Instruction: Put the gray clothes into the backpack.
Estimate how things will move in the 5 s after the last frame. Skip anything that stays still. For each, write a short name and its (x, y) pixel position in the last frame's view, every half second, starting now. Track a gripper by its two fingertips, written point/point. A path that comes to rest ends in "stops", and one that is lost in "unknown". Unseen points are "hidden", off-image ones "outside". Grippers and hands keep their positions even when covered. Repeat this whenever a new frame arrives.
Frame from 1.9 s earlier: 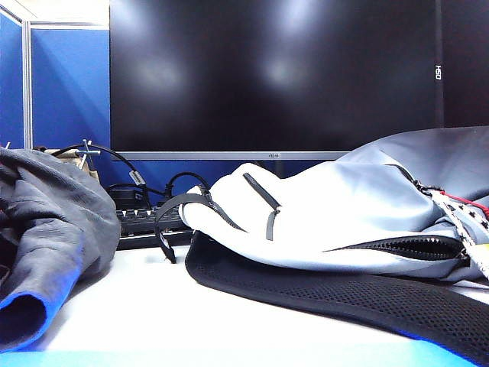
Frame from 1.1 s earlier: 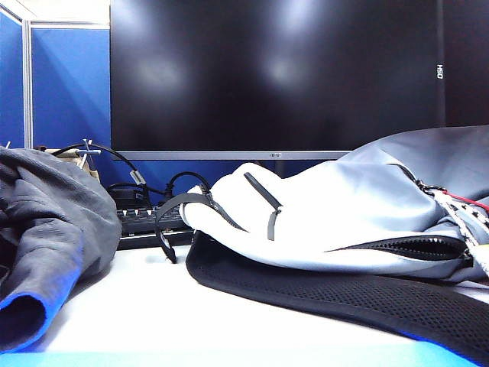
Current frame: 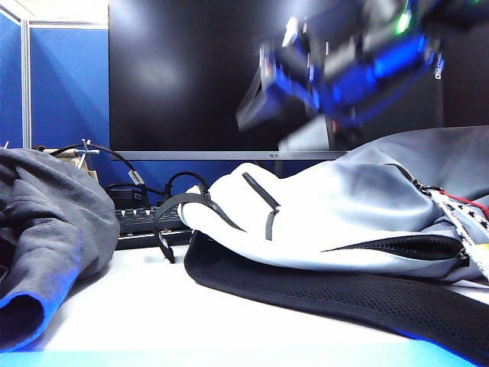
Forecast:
white and gray backpack: (345, 213) (345, 214) (347, 203) (356, 184) (358, 180) (358, 178) (360, 175) (362, 174) (364, 170) stops
gray shirt: (47, 236) (47, 236) (47, 236) (47, 236) (47, 236) (47, 236) (47, 243) (50, 241) (85, 241) (125, 128) (233, 146)
robot's left gripper: outside outside outside outside outside outside outside/(52, 195) (6, 275)/(46, 267) (124, 230)/(129, 225) (196, 50)/(199, 44) (296, 61)/(299, 56)
robot's right gripper: (232, 109)/(275, 143) (243, 192)/(267, 205) (251, 148)/(253, 151) (351, 35)/(351, 40) (348, 34)/(348, 39) (347, 32)/(347, 36) (349, 18)/(348, 23) (349, 16)/(349, 21) (352, 2)/(352, 7) outside/(353, 3) outside/(353, 1)

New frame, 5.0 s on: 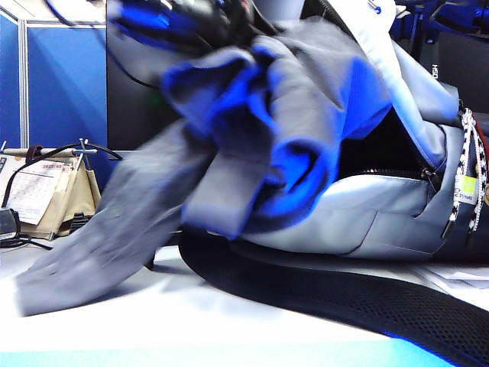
white and gray backpack: (364, 168) (364, 168) (367, 171) (367, 171) (360, 180) (353, 192) (348, 206) stops
gray shirt: (241, 149) (278, 154) (302, 176) (305, 173) (302, 189) (299, 208) (297, 226) stops
robot's left gripper: (300, 61)/(303, 56) (330, 91)/(333, 87) (378, 169)/(389, 157) (332, 120)/(359, 73) (253, 42)/outside outside outside outside outside outside outside
robot's right gripper: outside/(353, 1) outside outside outside outside outside/(321, 20) outside outside outside outside outside

